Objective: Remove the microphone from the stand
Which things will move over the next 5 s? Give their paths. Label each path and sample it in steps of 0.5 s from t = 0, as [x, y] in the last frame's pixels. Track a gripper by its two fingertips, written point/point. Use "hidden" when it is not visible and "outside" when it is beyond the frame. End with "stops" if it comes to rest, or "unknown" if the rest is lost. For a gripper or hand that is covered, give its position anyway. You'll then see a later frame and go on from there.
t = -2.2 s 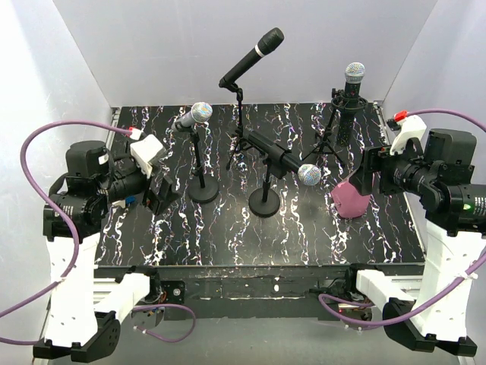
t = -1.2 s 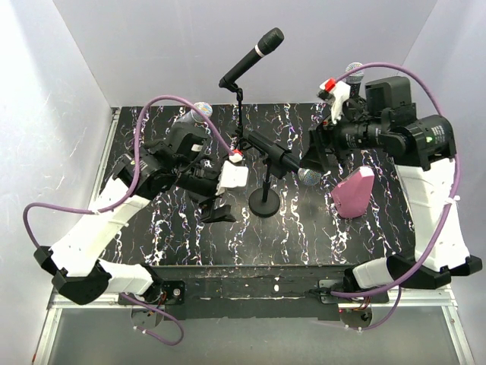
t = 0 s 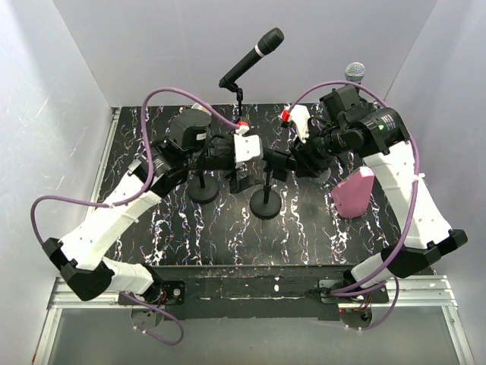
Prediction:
black microphone with silver mesh head: [289, 162] [291, 162] [292, 161] [296, 158] [291, 152] [286, 146] [284, 145] [282, 148] [280, 151] stops
robot's left gripper: [263, 147]/[266, 182] [260, 149]/[264, 177] [261, 149]/[263, 162] [269, 149]/[271, 161] [270, 157]/[273, 177] [271, 144]/[278, 174] [295, 135]/[301, 163] [306, 141]/[308, 153] [302, 149]/[302, 159] stops
robot's right gripper: [296, 174]/[302, 164] [297, 174]/[302, 163] [298, 173]/[303, 162] [300, 164]/[306, 153] [289, 155]/[300, 134] [304, 147]/[327, 124] [334, 159]/[364, 141] [315, 184]/[333, 164] [300, 175]/[309, 152] [285, 180]/[288, 153] [279, 181]/[285, 158]

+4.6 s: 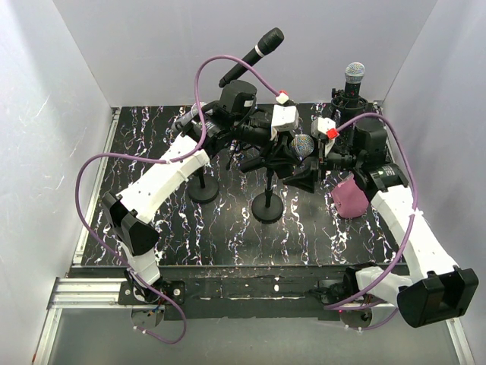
black microphone with silver mesh head: [279, 154] [278, 153] [277, 152] [279, 153] [280, 153] [283, 150] [291, 140] [297, 124] [289, 84] [264, 101] [254, 110]
robot's left gripper: [301, 153]/[300, 162] [301, 152]/[300, 161] [301, 151]/[300, 161] [301, 151]/[301, 160] [302, 151]/[301, 160] [300, 149]/[300, 158] [311, 129]/[311, 139] [314, 111]/[314, 122] [310, 77]/[312, 90] [286, 84]/[289, 100] [272, 87]/[276, 102]
robot's right gripper: [283, 180]/[287, 154] [279, 181]/[285, 157] [277, 176]/[282, 160] [279, 176]/[284, 161] [279, 182]/[286, 163] [281, 177]/[285, 168] [281, 177]/[286, 165] [283, 175]/[289, 162] [284, 185]/[294, 166] [294, 169]/[312, 149] [395, 14]/[440, 11]

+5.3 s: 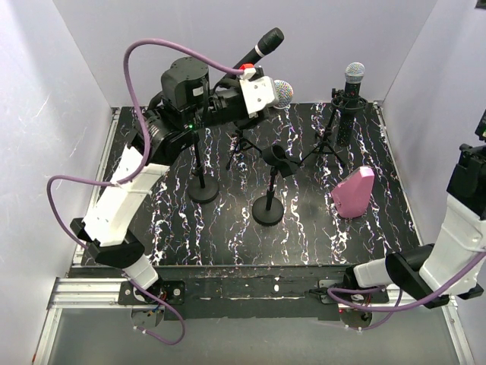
black microphone with silver mesh head: [266, 104] [249, 75] [216, 118] [180, 172] [145, 224] [145, 224] [144, 224] [140, 224] stops
robot's left gripper: [280, 94]/[283, 107] [268, 60]/[274, 74] [119, 78]/[129, 86] [128, 185]/[138, 187] [148, 208]/[156, 208] [140, 205]/[165, 202] [132, 176]/[161, 179] [169, 188]/[185, 212] [197, 191]/[201, 220] [237, 201]/[237, 229] [262, 184]/[272, 204]
robot's right gripper: outside outside [314, 144]/[342, 130] [316, 162]/[342, 146] [318, 181]/[343, 164] [315, 192]/[337, 173] [314, 198]/[334, 181] [312, 174]/[331, 150] [283, 168]/[293, 141] [273, 168]/[281, 148] [278, 172]/[283, 159]

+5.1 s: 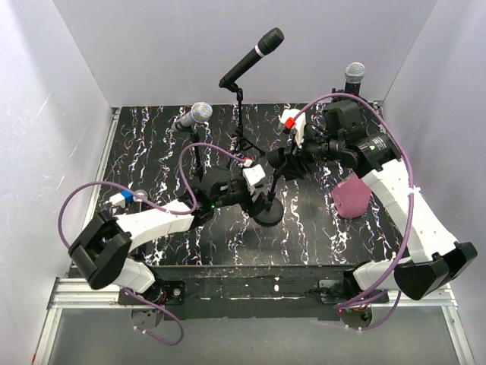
robot's left gripper: [265, 188]/[273, 203] [275, 195]/[276, 197] [272, 188]/[274, 191] [280, 194]/[282, 198] [275, 187]/[278, 190] [267, 191]/[271, 200] [273, 192]/[276, 196] [262, 188]/[269, 200] [276, 194]/[277, 198] [262, 178]/[274, 190] [274, 187]/[275, 193]
robot's right gripper: [278, 172]/[283, 159] [278, 172]/[284, 160] [283, 158]/[292, 153] [290, 172]/[296, 162] [288, 163]/[297, 158] [281, 170]/[287, 161] [282, 167]/[290, 159] [282, 170]/[288, 161] [283, 175]/[288, 165] [283, 163]/[291, 156] [282, 171]/[289, 161]

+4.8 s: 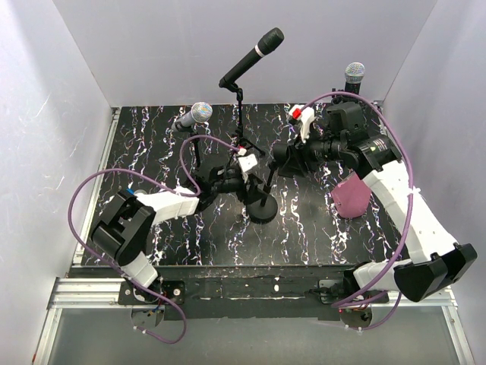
robot's left gripper: [265, 185]/[269, 195] [277, 186]/[278, 190] [265, 176]/[273, 188] [271, 192]/[272, 199] [276, 184]/[279, 187] [250, 170]/[265, 190] [242, 195]/[251, 218] [229, 196]/[236, 223] [214, 196]/[222, 223] [208, 196]/[219, 222] [207, 200]/[217, 226]
robot's right gripper: [282, 169]/[289, 160] [283, 169]/[290, 160] [282, 164]/[291, 156] [283, 173]/[288, 163] [286, 163]/[294, 156] [283, 164]/[292, 156] [275, 170]/[282, 159] [289, 193]/[295, 184] [302, 212]/[302, 212] [286, 197]/[299, 177] [262, 178]/[273, 159]

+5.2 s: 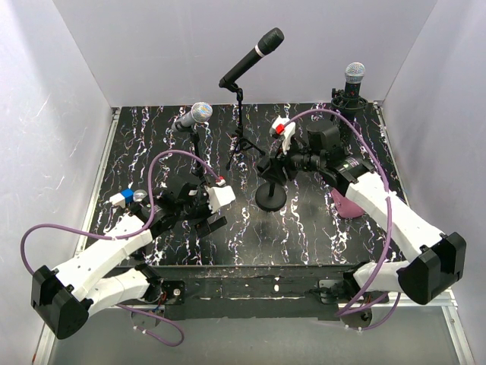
black round-base microphone stand: [270, 185] [270, 185] [270, 185] [278, 174] [284, 158] [281, 141] [283, 134] stops
robot's left gripper: [206, 200]/[217, 225] [206, 200]/[217, 225] [206, 200]/[216, 225] [203, 201]/[214, 226] [201, 202]/[212, 227] [185, 200]/[201, 222] [168, 182]/[189, 202] [146, 131]/[173, 148] [178, 104]/[201, 125] [201, 106]/[210, 118] [214, 104]/[222, 116]
robot's right gripper: [262, 174]/[270, 162] [262, 171]/[268, 162] [261, 174]/[268, 165] [267, 157]/[276, 149] [271, 143]/[280, 136] [269, 124]/[278, 117] [270, 118]/[288, 105] [270, 134]/[286, 120] [269, 146]/[281, 132] [269, 154]/[280, 141] [252, 160]/[260, 146]

